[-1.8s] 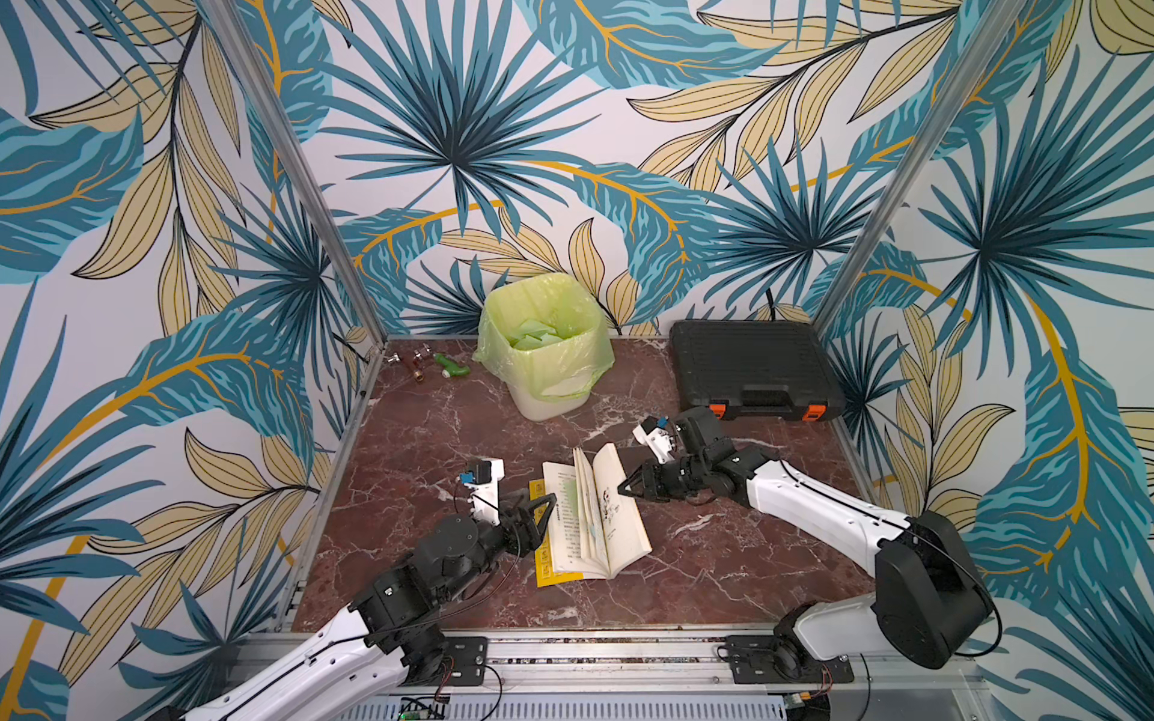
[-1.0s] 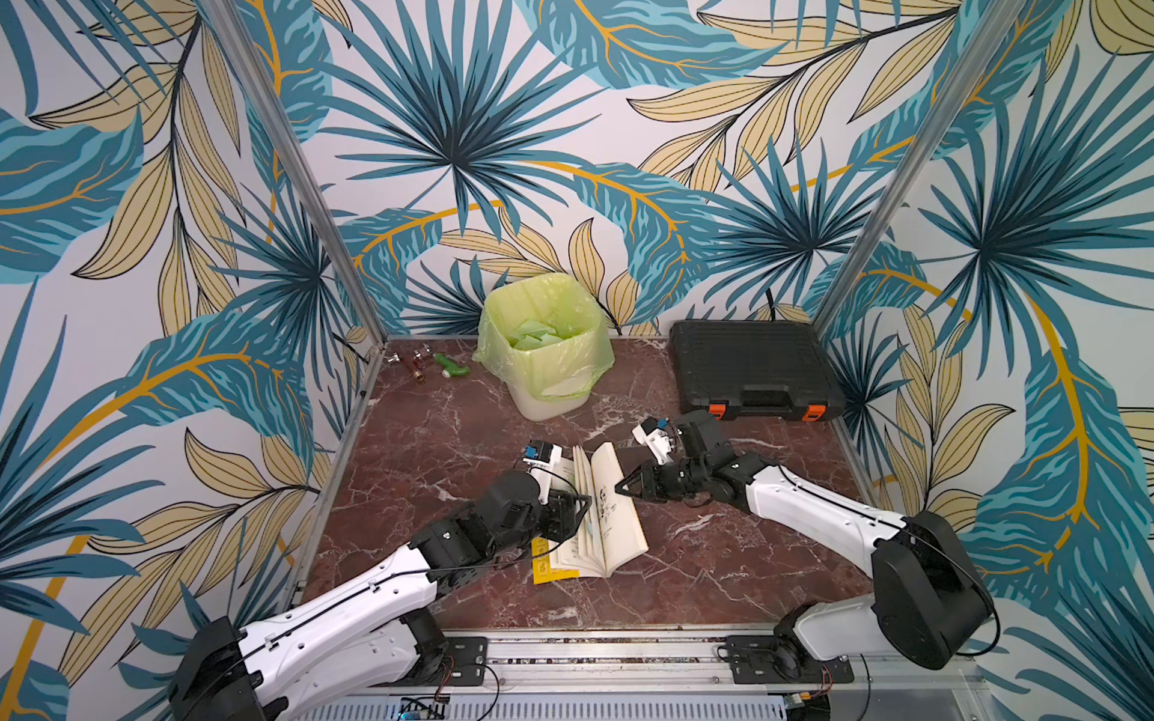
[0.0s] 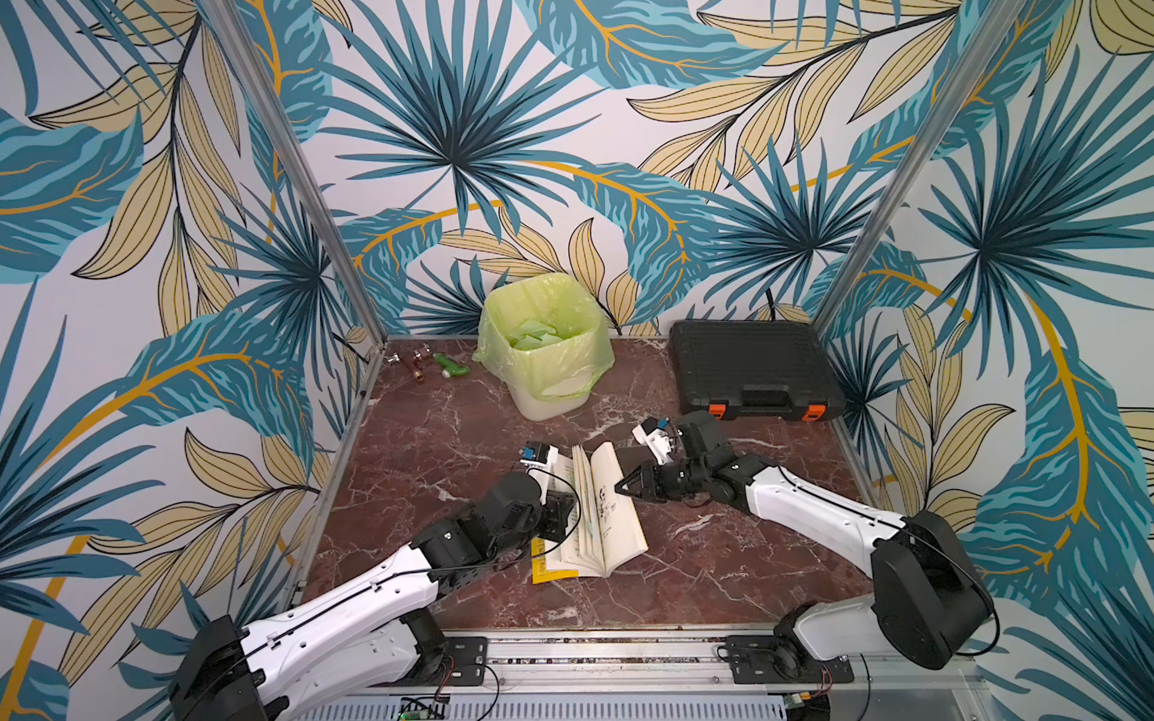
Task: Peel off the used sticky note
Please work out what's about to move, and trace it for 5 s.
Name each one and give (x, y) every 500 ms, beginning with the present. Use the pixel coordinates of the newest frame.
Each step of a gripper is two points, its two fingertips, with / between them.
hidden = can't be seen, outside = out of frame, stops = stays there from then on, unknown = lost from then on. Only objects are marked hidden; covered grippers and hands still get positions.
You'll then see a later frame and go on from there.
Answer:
yellow paperback book: (590, 514) (590, 514) (591, 514) (597, 515) (610, 517) stops
pale green sticky note: hidden hidden hidden (615, 503) (626, 500) (629, 499) (629, 499) (629, 499) (626, 496) (632, 458) (640, 411)
small blue sticky note: hidden hidden (637, 519) (650, 521) (682, 543) stops
robot's left gripper: (571, 497)/(575, 498) (574, 502)/(576, 503) (591, 511)/(594, 512) (600, 516)/(611, 518) (620, 517)/(631, 520) stops
robot's right gripper: (617, 489)/(619, 489) (617, 489)/(619, 489) (623, 490)/(625, 490) (635, 491)/(637, 492) (658, 482)/(671, 485) (645, 490)/(657, 494) (637, 498)/(653, 503) (631, 490)/(643, 494) (624, 485)/(634, 489) (624, 488)/(626, 489) (649, 448)/(649, 448)

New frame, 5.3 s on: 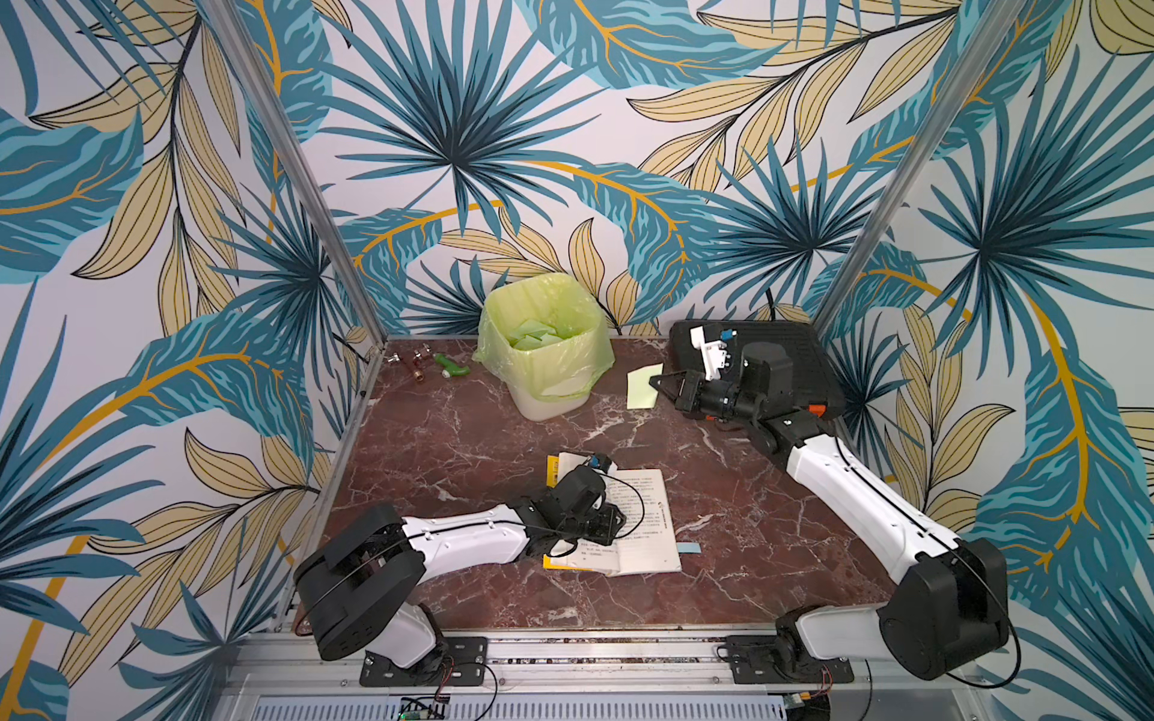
yellow paperback book: (611, 517) (609, 517) (609, 517) (596, 519) (574, 519) (577, 515) (581, 512) stops
pale green sticky note: (644, 386) (582, 294) (563, 319) hidden hidden hidden hidden hidden hidden hidden hidden
small blue sticky note: (689, 548) (689, 548) (689, 548) (687, 543) hidden hidden hidden hidden (622, 516) (630, 516) (637, 519)
robot's left gripper: (612, 516)/(623, 520) (609, 515)/(620, 519) (608, 515)/(620, 518) (593, 515)/(605, 518) (584, 518)/(596, 521) (590, 513)/(602, 517) stops
robot's right gripper: (651, 380)/(651, 380) (589, 288)/(590, 288) (575, 297)/(584, 298) (621, 352)/(635, 353) (645, 447)/(660, 448) (631, 500)/(650, 500) (636, 537)/(655, 536) (605, 531)/(630, 528) (613, 510)/(628, 510) (619, 513)/(624, 513) (631, 514)/(631, 514)

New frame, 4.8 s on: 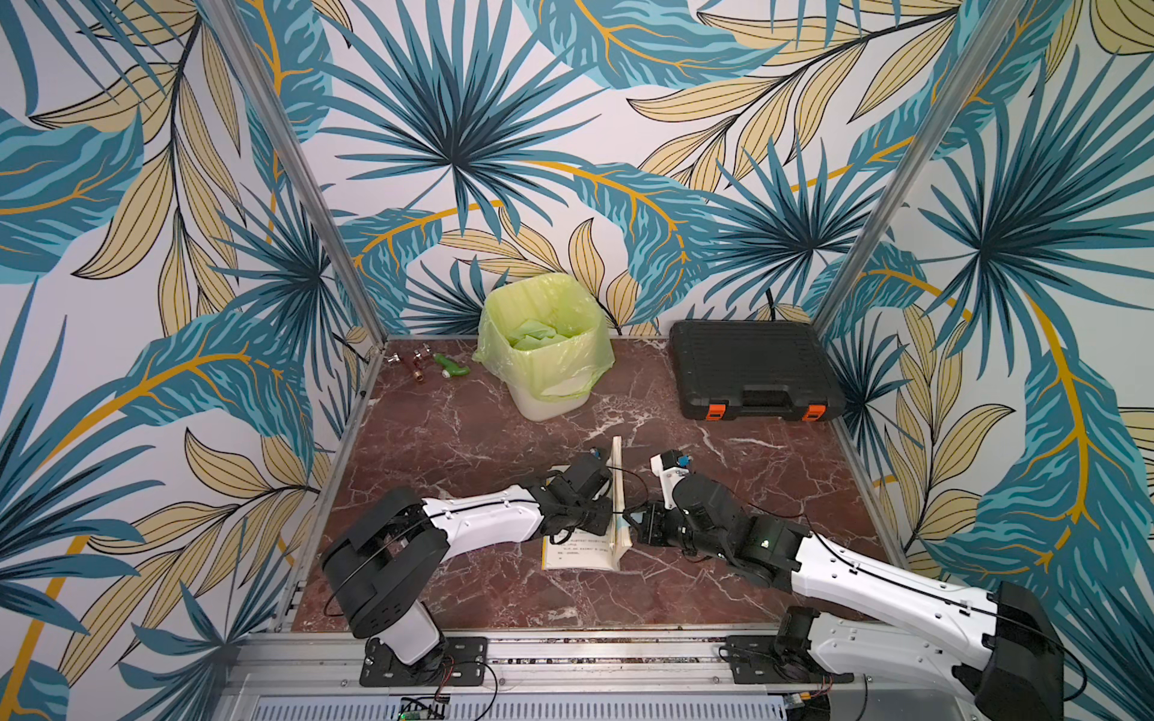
yellow paperback book: (584, 510) (593, 508) (597, 507) (600, 505) (622, 503) (651, 517) (651, 517) (648, 512) (633, 500) (626, 501) (624, 501)
small blue sticky note: (633, 517) (646, 521) (638, 528) (646, 535) (665, 510) (631, 382) (563, 328) hidden hidden hidden hidden
robot's left gripper: (598, 511)/(610, 515) (582, 479)/(599, 484) (603, 470)/(617, 475) (611, 480)/(624, 484) (621, 481)/(633, 485) (623, 503)/(635, 507) (629, 501)/(634, 503) (630, 500)/(631, 500) (616, 481)/(618, 481) stops
robot's right gripper: (625, 513)/(626, 513) (638, 516)/(638, 516) (647, 522)/(648, 522) (656, 529)/(656, 529) (674, 502)/(674, 502) (637, 374)/(637, 374) (556, 316)/(562, 316) (572, 324)/(595, 323) (639, 405)/(667, 402) (628, 519)/(659, 507) (586, 532)/(627, 515)

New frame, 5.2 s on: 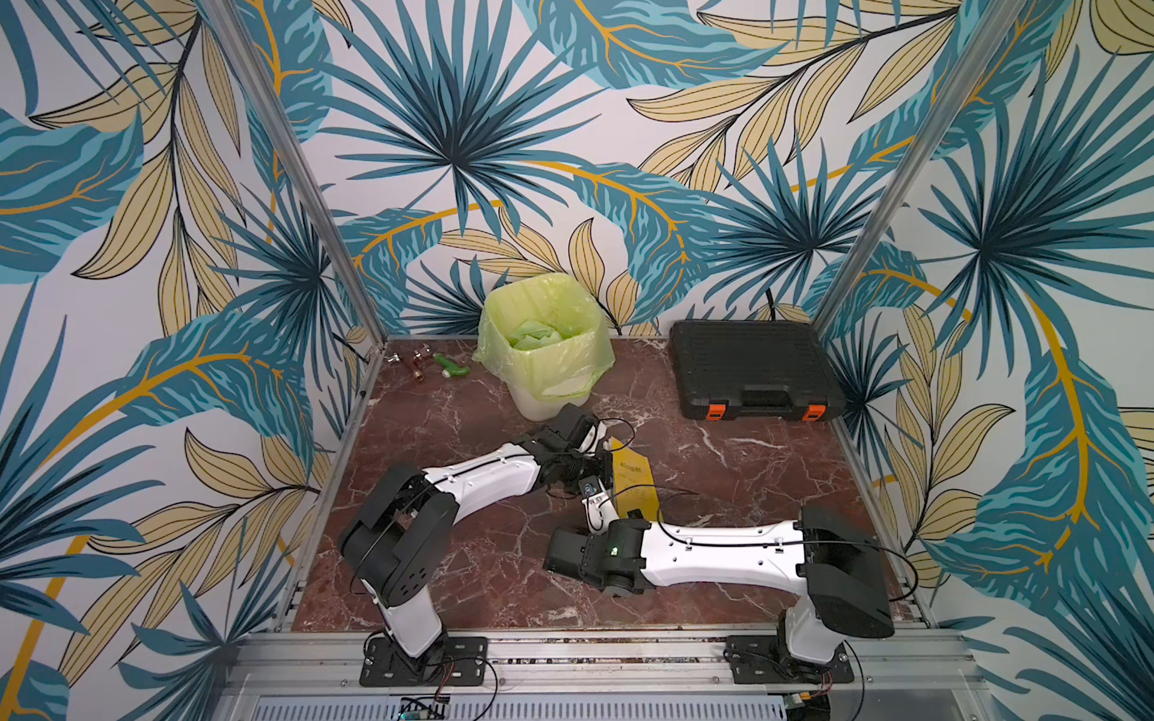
pale green sticky note: hidden hidden hidden (629, 494) (625, 492) (625, 491) (622, 468) (602, 393) (577, 335) hidden hidden
robot's left gripper: (618, 483)/(619, 483) (615, 482)/(620, 481) (611, 451)/(626, 453) (619, 484)/(637, 491) (613, 494)/(630, 500) (623, 502)/(623, 503) (608, 490)/(608, 490) (586, 385)/(587, 385) (544, 330)/(544, 330) (531, 335)/(561, 337) (527, 339)/(564, 341)
robot's right gripper: (596, 530)/(632, 516) (627, 527)/(632, 525) (650, 506)/(653, 506) (635, 503)/(637, 503) (634, 502)/(636, 503) (636, 501)/(638, 502) (648, 506)/(650, 506) (647, 506)/(649, 507) (649, 506)/(652, 507) (656, 507)/(658, 508) (686, 518)/(687, 520)

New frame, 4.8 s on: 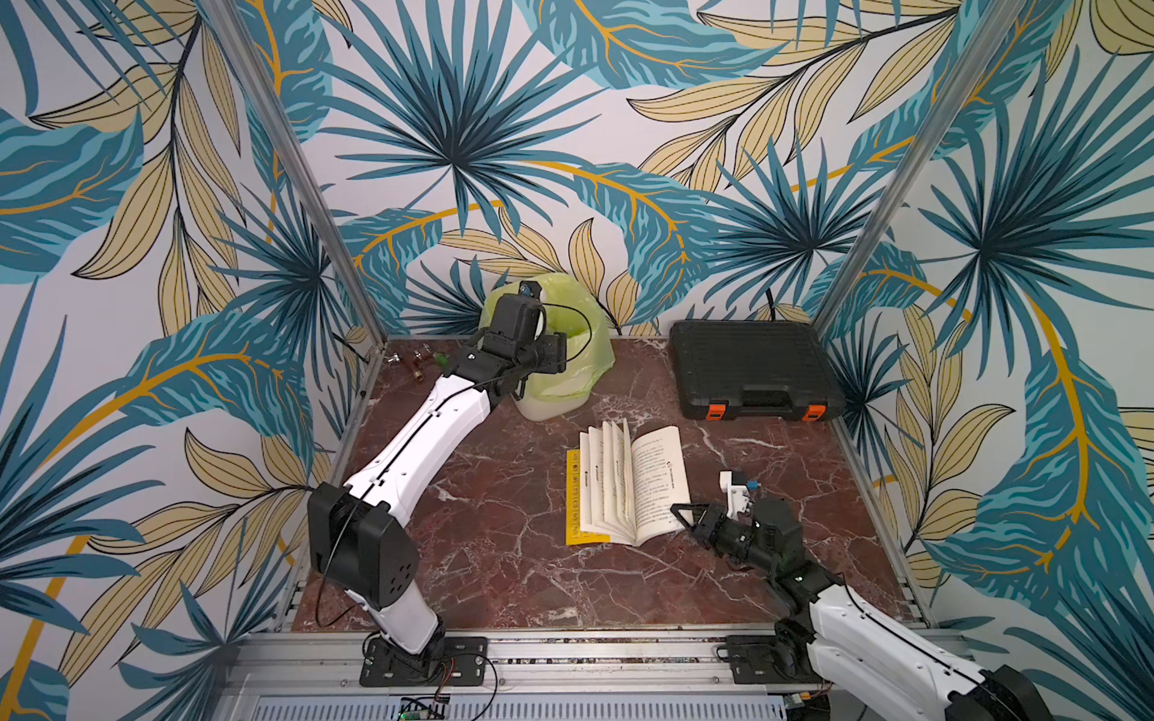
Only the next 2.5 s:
yellow paperback book: (626, 485) (666, 505) (652, 505) stops
robot's left gripper: (530, 342)/(564, 344) (526, 353)/(564, 355) (518, 373)/(557, 376) (484, 420)/(528, 425) (437, 434)/(485, 438) (444, 432)/(489, 437)
robot's right gripper: (672, 508)/(674, 510) (694, 544)/(696, 547) (680, 527)/(691, 536) (706, 455)/(742, 471) (737, 433)/(781, 441) (725, 430)/(768, 432)

